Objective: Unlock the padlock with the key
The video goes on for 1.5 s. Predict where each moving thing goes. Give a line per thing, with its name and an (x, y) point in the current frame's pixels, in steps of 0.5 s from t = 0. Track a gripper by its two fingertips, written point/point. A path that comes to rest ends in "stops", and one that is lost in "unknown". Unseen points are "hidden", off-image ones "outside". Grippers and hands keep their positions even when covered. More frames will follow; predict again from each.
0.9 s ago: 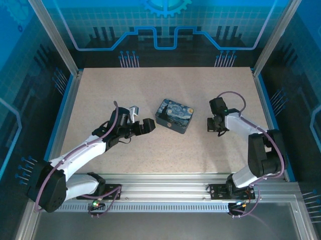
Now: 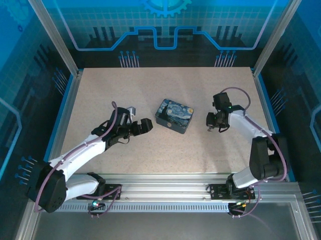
robot's left gripper: (137, 129)/(151, 125) (126, 118)/(142, 115) (107, 109)/(125, 109) (104, 117)/(121, 117)
robot's right gripper: (210, 123)/(217, 123) (209, 112)/(228, 114) (213, 114)/(232, 113) (209, 116)/(227, 114)

